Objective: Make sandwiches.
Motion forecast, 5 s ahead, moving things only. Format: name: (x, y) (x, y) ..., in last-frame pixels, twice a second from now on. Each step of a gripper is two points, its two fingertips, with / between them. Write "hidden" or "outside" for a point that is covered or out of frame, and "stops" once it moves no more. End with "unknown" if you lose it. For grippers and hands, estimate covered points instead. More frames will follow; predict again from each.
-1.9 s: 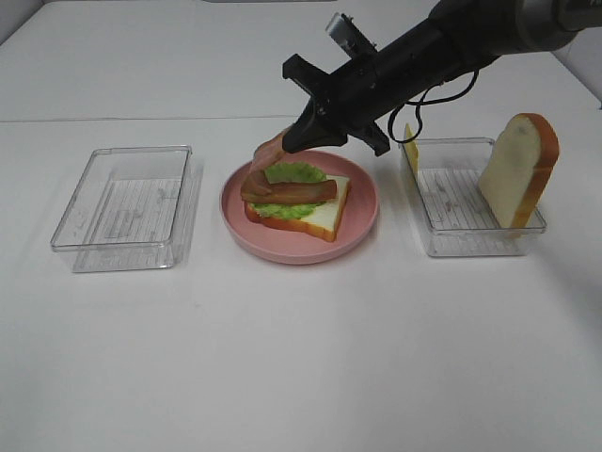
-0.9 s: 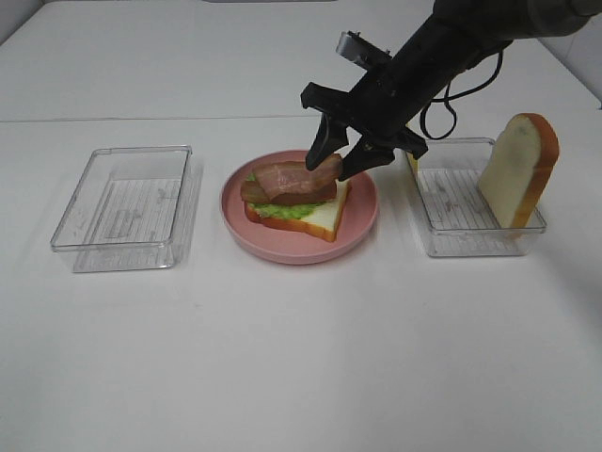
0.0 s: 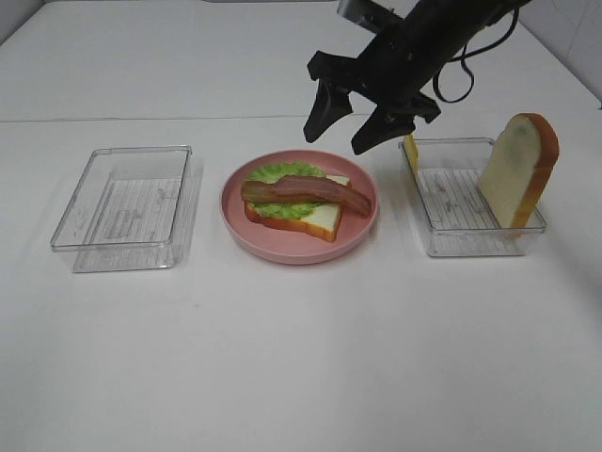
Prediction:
yellow cheese slice: (411, 157) (411, 157) (412, 157) (413, 157) (410, 149) (380, 96) (318, 136) (274, 171) (301, 180) (308, 195) (308, 195)
black gripper: (309, 141)/(357, 153) (378, 114)/(432, 109) (392, 126)/(430, 122) (402, 141)/(422, 139) (407, 145)/(412, 145) (378, 84)/(382, 87) (315, 121)/(319, 126) (266, 152)/(278, 158) (276, 157)/(321, 166) (309, 121)/(372, 123) (384, 82)/(455, 64)

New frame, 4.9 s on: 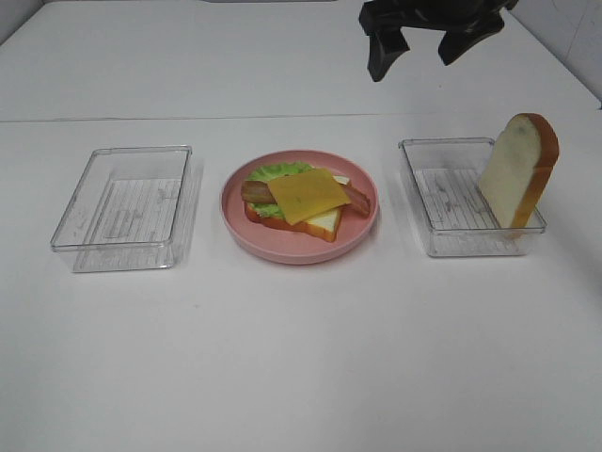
white bread slice: (517, 172) (517, 172) (517, 172) (517, 172) (512, 173) (415, 98) (321, 113) (278, 145) (278, 164) (283, 177) (286, 184)
black gripper: (375, 80)/(446, 64) (437, 91)/(513, 69) (509, 97)/(587, 99) (488, 147)/(554, 147) (511, 150)/(532, 145) (429, 71)/(449, 75) (341, 87)/(359, 99) (302, 121)/(318, 137) (299, 141)/(316, 157) (300, 144)/(328, 170) (331, 147)/(377, 173)

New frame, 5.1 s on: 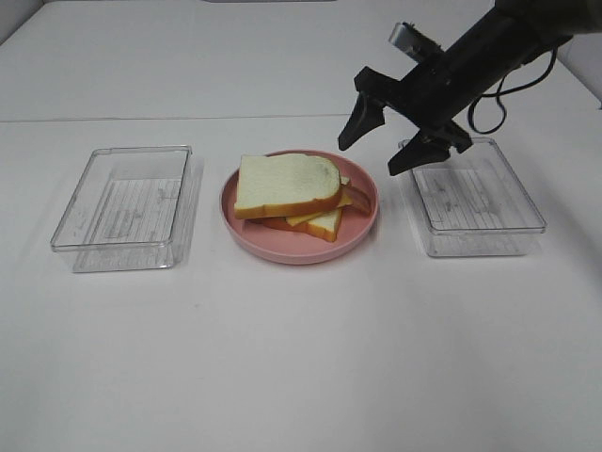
black gripper: (341, 149)/(391, 173) (449, 110)/(518, 110) (498, 55)/(578, 52) outside outside outside outside outside outside outside outside

